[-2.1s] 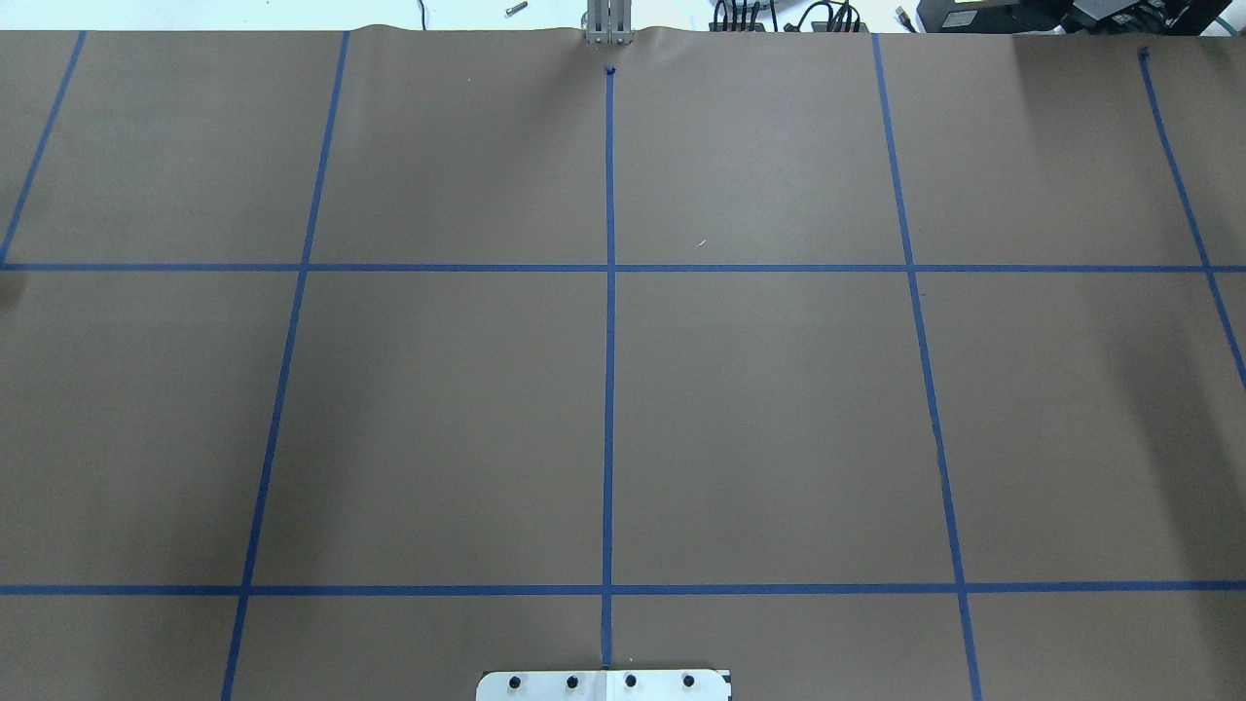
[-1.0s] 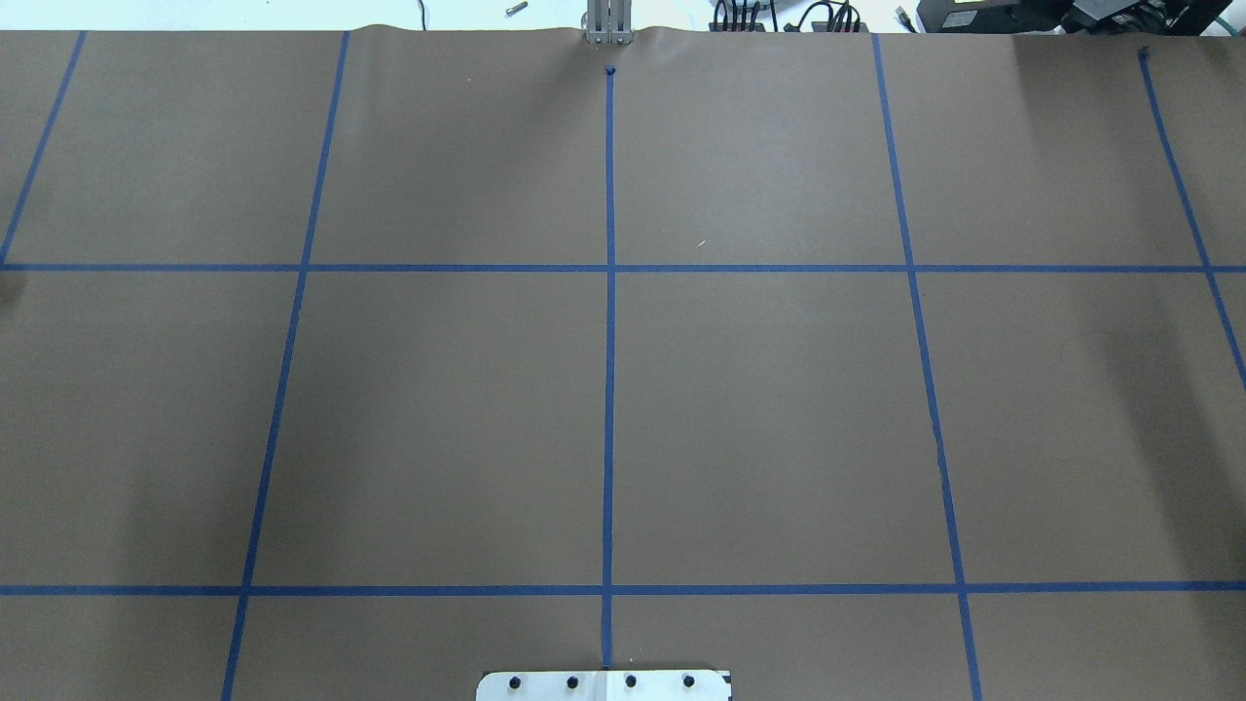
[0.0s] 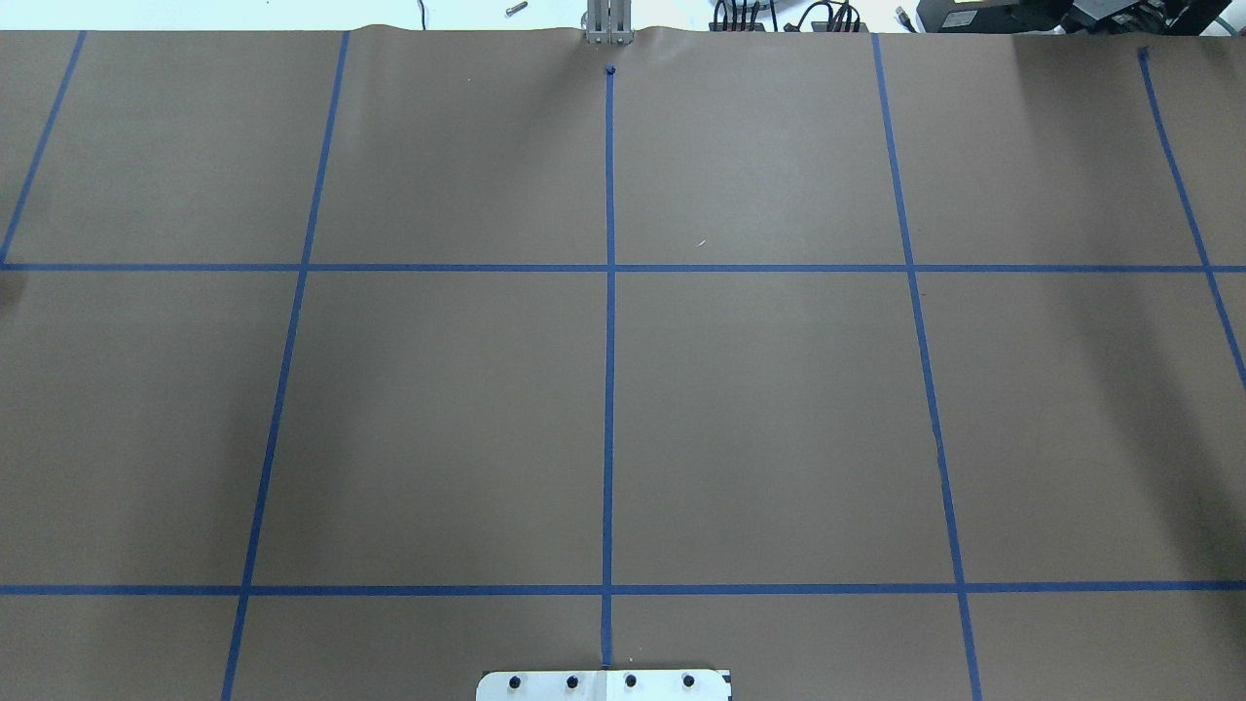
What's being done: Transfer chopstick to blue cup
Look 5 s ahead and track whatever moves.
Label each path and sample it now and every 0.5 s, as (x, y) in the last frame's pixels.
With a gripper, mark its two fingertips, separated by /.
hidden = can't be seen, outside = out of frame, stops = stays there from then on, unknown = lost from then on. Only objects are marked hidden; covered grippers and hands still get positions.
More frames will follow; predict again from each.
blue cup: hidden hidden hidden hidden hidden hidden hidden (27, 185) (164, 215) (359, 279) (513, 344)
left gripper: outside outside outside outside outside outside outside (8, 156)/(0, 169) (146, 185)/(137, 197) (348, 249)/(343, 262) (510, 312)/(508, 326)

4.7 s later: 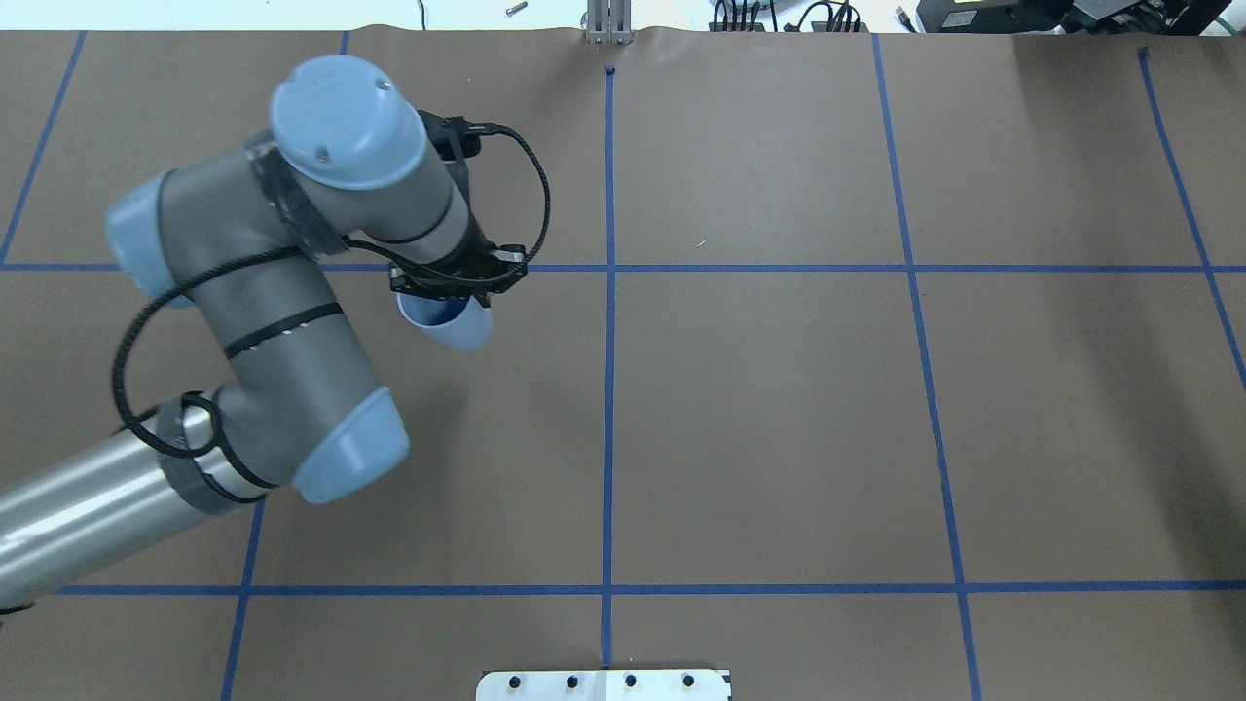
blue cup: (446, 313) (572, 371) (593, 384) (602, 391) (610, 398) stops
left gripper: (440, 282)/(436, 296) (571, 338)/(571, 352) (593, 334)/(593, 353) (602, 322)/(602, 346) (610, 310)/(610, 340) (442, 209)/(435, 237) (163, 125)/(151, 148) outside outside outside outside

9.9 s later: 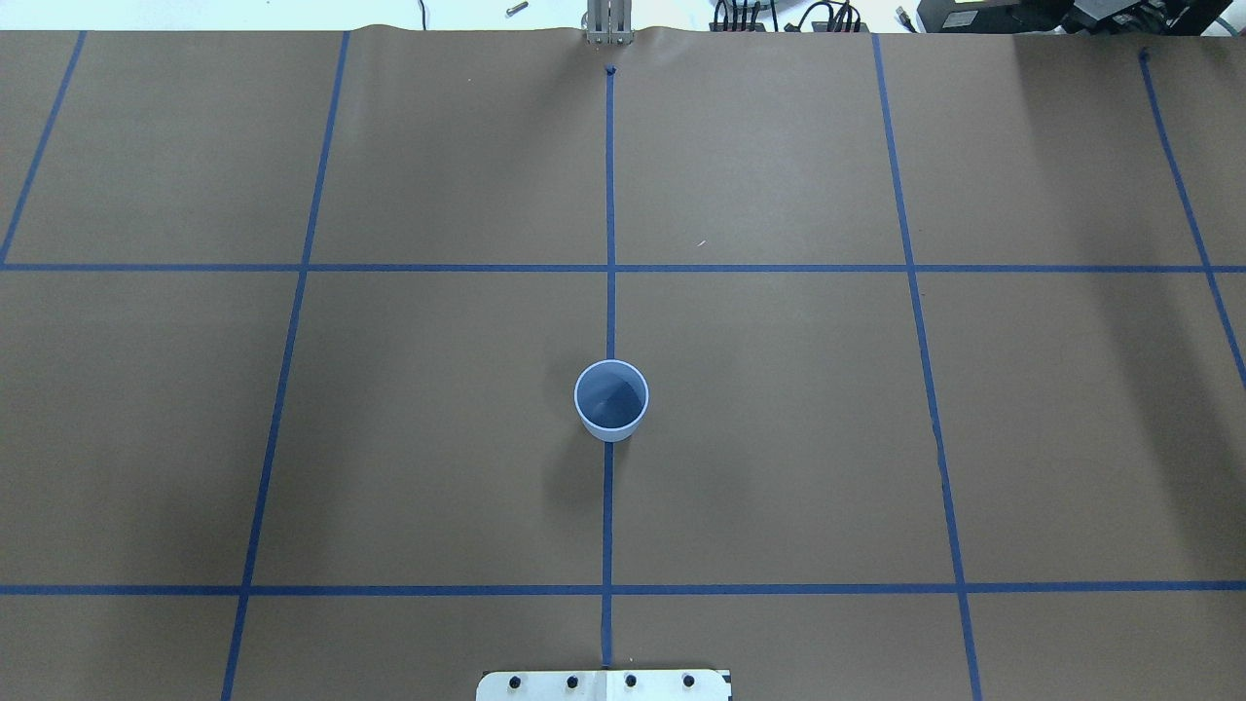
pink chopstick: hidden hidden hidden (753, 227) (677, 274) (637, 303) (617, 330) (613, 341) (609, 352) stops
right gripper: outside outside outside (779, 145)/(793, 149) (683, 201)/(697, 202) (628, 236)/(642, 235) (602, 270)/(616, 268) (599, 288)/(612, 286) (595, 305)/(609, 304) (618, 270)/(634, 272) (655, 206)/(674, 213)

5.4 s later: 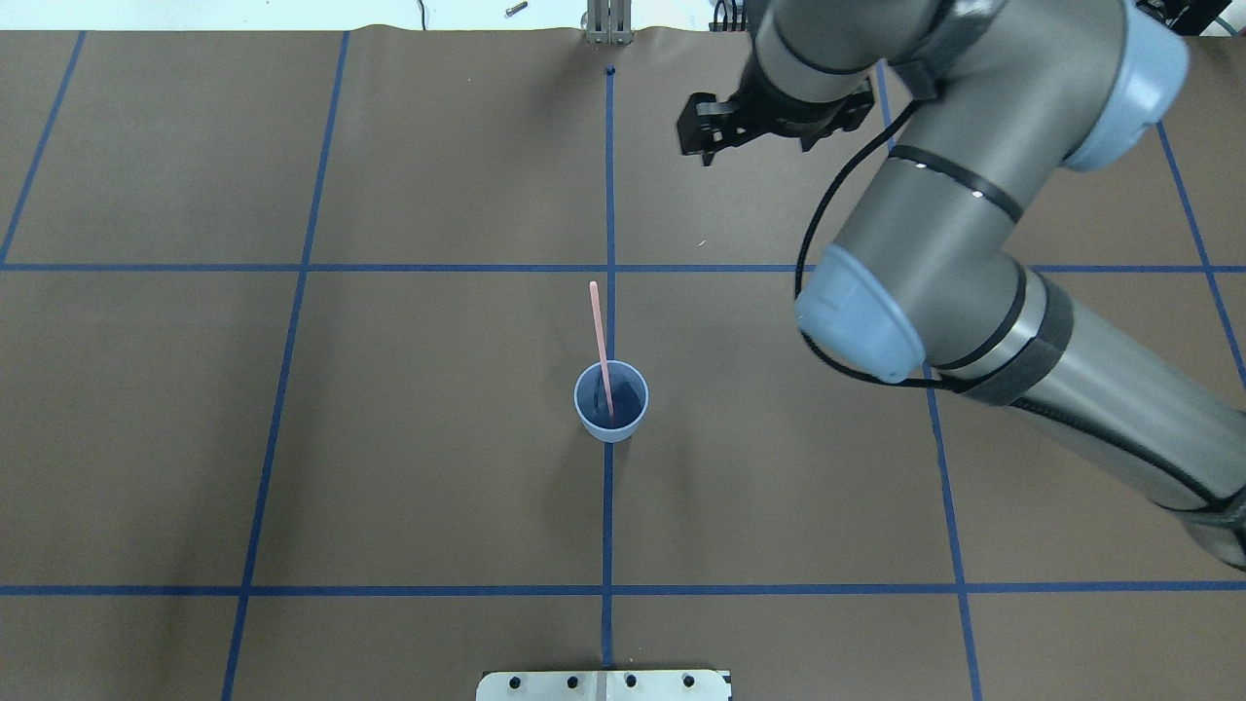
right gripper: (687, 152)/(709, 164) (894, 142)/(906, 157) (1094, 197)/(1101, 211) (1192, 245)/(1199, 259) outside outside outside outside outside outside outside

